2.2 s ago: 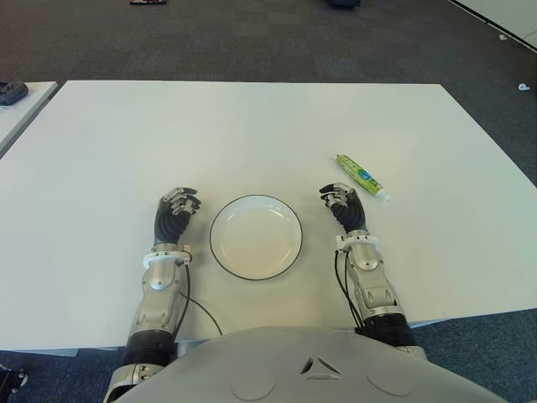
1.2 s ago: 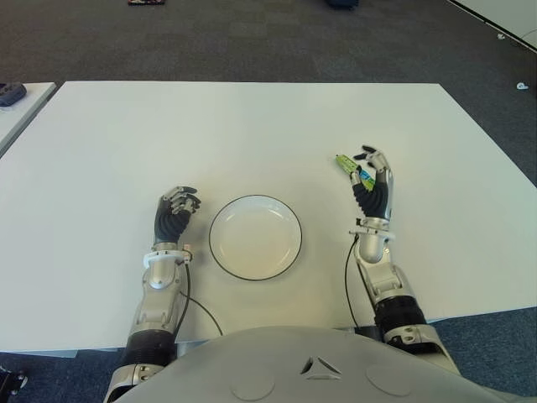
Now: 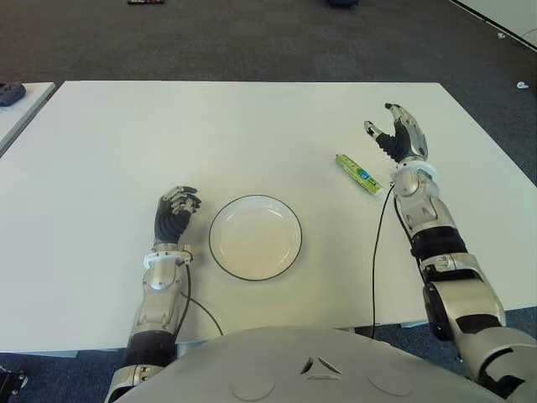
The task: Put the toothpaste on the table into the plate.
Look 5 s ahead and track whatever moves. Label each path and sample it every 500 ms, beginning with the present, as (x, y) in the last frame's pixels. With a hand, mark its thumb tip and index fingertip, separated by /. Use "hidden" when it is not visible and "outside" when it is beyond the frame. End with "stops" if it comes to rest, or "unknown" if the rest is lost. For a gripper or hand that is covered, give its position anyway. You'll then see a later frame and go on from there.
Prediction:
green toothpaste tube: (362, 176) (362, 176) (362, 176) (362, 176) (362, 176) (361, 176) (359, 176) (356, 179) (352, 186) (349, 194) (347, 198)
right robot hand: (367, 123)/(386, 106) (364, 137)/(381, 122) (361, 152)/(375, 138) (357, 163)/(370, 151) (352, 169)/(365, 157) (348, 174)/(360, 163) (343, 174)/(358, 161) (336, 174)/(353, 159) (339, 173)/(349, 162) (342, 172)/(345, 165) (344, 171)/(342, 167)

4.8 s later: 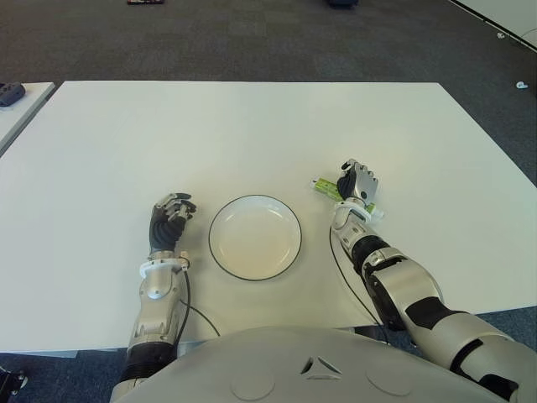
right robot hand: (344, 171)/(342, 167) (344, 170)/(341, 166) (343, 167)/(341, 162) (343, 159)/(345, 148) (342, 151)/(348, 134) (343, 166)/(347, 150) (344, 180)/(346, 165) (343, 193)/(345, 178) (339, 198)/(341, 181) (334, 194)/(338, 176) (328, 190)/(335, 171)

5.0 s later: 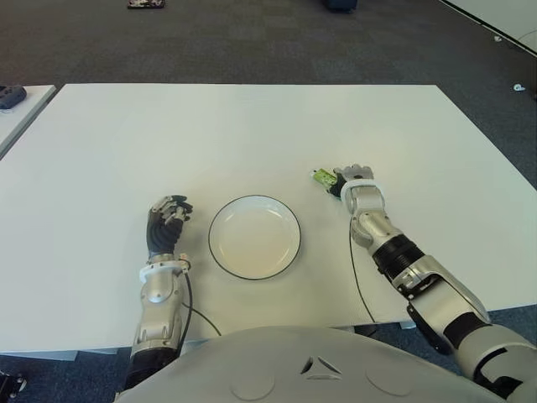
green toothpaste tube: (344, 191) (342, 190) (341, 190) (340, 190) (342, 190) (345, 190) (347, 192) (345, 195) (341, 196) (327, 186) (310, 182)
left robot hand: (180, 210)/(186, 199) (180, 211)/(185, 201) (179, 210)/(185, 200) (178, 209)/(184, 199) (175, 209)/(181, 199) (173, 210)/(180, 199) (172, 209)/(179, 198) stops
right robot hand: (328, 190)/(335, 171) (321, 188)/(334, 169) (318, 189)/(331, 171) (314, 189)/(329, 172) (317, 188)/(328, 174) (325, 187)/(330, 173) (327, 186)/(331, 172) (327, 186)/(331, 173) (326, 184)/(330, 174) (307, 181)/(310, 165) (293, 177)/(291, 160)

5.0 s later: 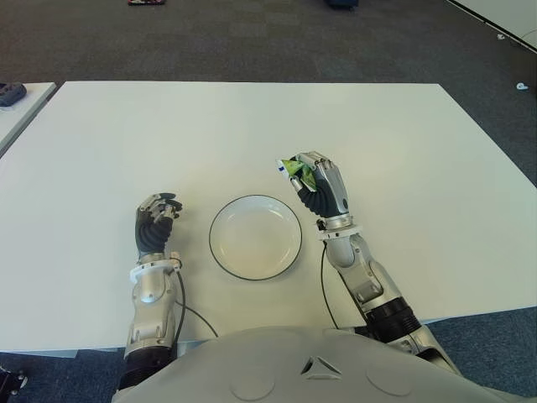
green toothpaste tube: (310, 182) (284, 201) (260, 228) (259, 236) (258, 243) (255, 243) (253, 228) stops
right robot hand: (293, 177)/(291, 160) (270, 206)/(261, 187) (251, 240)/(235, 222) (250, 250)/(235, 233) (248, 260)/(234, 244) (245, 267)/(224, 233) (239, 250)/(230, 216) (248, 237)/(239, 199) (266, 225)/(254, 180) (295, 205)/(288, 166) (322, 184)/(317, 170)

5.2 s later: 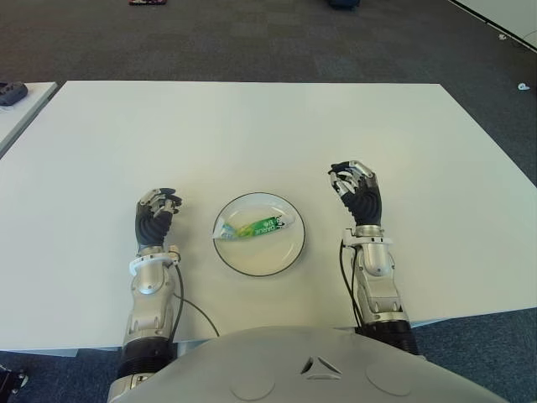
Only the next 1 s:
right robot hand: (333, 175)/(328, 172) (333, 181)/(327, 177) (334, 187)/(326, 182)

